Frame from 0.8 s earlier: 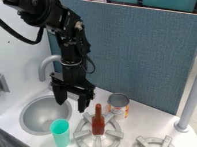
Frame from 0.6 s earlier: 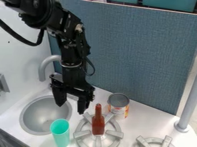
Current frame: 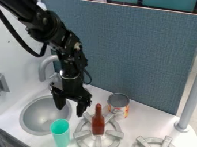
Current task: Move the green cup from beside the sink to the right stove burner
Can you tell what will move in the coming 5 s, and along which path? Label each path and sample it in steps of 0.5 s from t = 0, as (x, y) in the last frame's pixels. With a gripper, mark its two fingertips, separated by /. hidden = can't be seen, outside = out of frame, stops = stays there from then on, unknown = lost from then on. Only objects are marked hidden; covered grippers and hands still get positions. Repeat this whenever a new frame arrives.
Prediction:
green plastic cup: (60, 133) (60, 133) (60, 133) (60, 133) (63, 127) (67, 120) (87, 121) (126, 132) (154, 140) (158, 144) (163, 146)
black robot gripper: (60, 110)/(79, 117) (55, 118)/(74, 125) (53, 127)/(72, 134) (55, 133)/(73, 141) (61, 129)/(74, 136) (69, 124)/(76, 127) (90, 126)/(94, 128) (129, 138)/(133, 140) (157, 146)/(161, 146) (161, 146)/(165, 146) (167, 146)/(170, 146)

